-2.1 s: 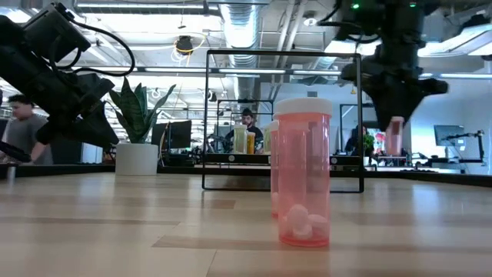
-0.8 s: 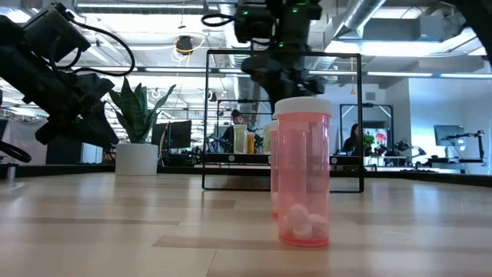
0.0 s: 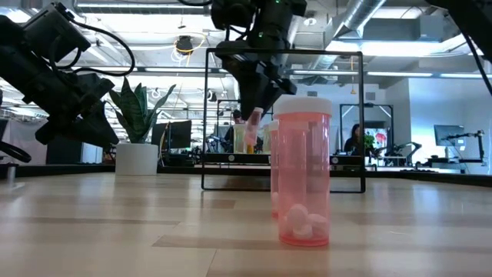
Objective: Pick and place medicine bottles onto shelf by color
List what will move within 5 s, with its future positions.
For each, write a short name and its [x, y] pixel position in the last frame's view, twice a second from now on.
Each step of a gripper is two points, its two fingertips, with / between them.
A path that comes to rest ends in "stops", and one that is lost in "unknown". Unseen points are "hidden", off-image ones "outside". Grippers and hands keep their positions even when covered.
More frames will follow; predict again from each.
pink pill bottle with white cap: [253, 126] [246, 125] [247, 125] [254, 127] [259, 128] [256, 126] [253, 125] [250, 128] [247, 130] stops
robot's right gripper: [245, 120]/[253, 124] [239, 118]/[247, 121] [243, 119]/[248, 122] [249, 122]/[255, 125] [248, 122]/[260, 126] [248, 119]/[264, 124] [245, 119]/[261, 124] [242, 128]/[258, 132] [237, 127]/[254, 132] stops

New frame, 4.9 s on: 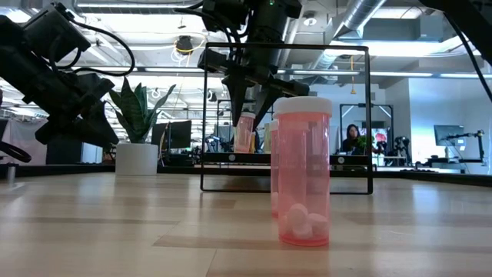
robot's right gripper: [235, 126]/[251, 131] [234, 129]/[251, 133] [232, 138]/[249, 142] [235, 139]/[252, 143] [233, 138]/[250, 143] [226, 137]/[252, 143] [231, 117]/[260, 124] [243, 104]/[272, 111] [276, 89]/[303, 93] [363, 90]/[393, 90] [442, 92]/outside

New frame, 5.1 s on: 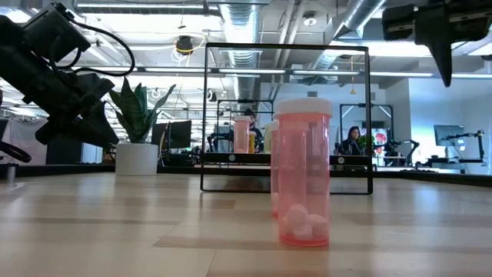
pink pill bottle with white cap: [288, 169] [288, 169] [288, 169] [288, 169] [288, 169] [288, 169] [288, 169] [287, 169] [293, 165] [301, 162] [336, 128]
robot's right gripper: [448, 91]/outside [410, 66]/[478, 62] [310, 71]/[363, 77] [272, 103]/[310, 108] [265, 102]/[335, 111] [250, 130]/[332, 139] [253, 139]/[334, 148] [273, 140]/[311, 145] [272, 139]/[315, 144] [285, 139]/[318, 142] [312, 104]/[343, 106]

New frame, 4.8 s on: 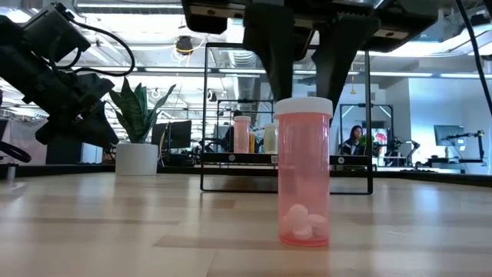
pink pill bottle with white cap: [305, 159] [381, 80] [443, 37] [434, 62] [365, 99] [318, 112] [297, 116] [288, 124] [279, 132] stops
robot's right gripper: [295, 127]/[328, 130] [356, 55]/[384, 56] [447, 26]/[477, 23] [425, 56]/[447, 54] [349, 93]/[364, 94] [307, 99]/[321, 101] [282, 110]/[296, 112] [275, 116]/[289, 118] [270, 121]/[284, 123] stops

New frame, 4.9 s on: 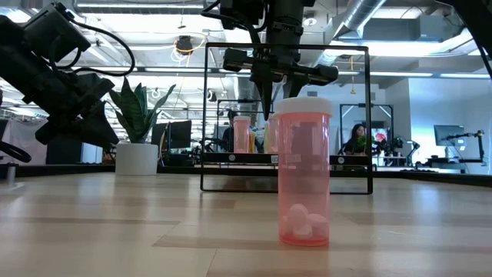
robot's right gripper: [268, 121]/[282, 123] [268, 121]/[282, 123] [267, 120]/[283, 123] [267, 124]/[284, 126] [267, 126]/[286, 128] [263, 126]/[292, 129] [275, 102]/[305, 107] [331, 69]/[362, 69] [422, 75]/[472, 73] [478, 78]/outside outside

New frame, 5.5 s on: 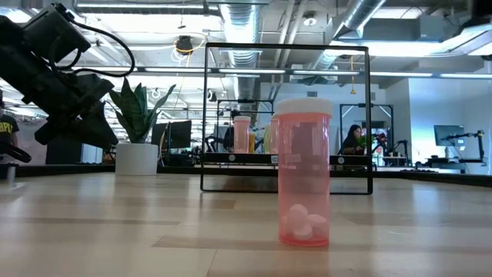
robot's right gripper: outside outside outside outside outside outside [434, 81]/[456, 80] [345, 116]/[359, 119] [310, 127]/[322, 128] [297, 134]/[309, 135] [296, 133]/[308, 134]

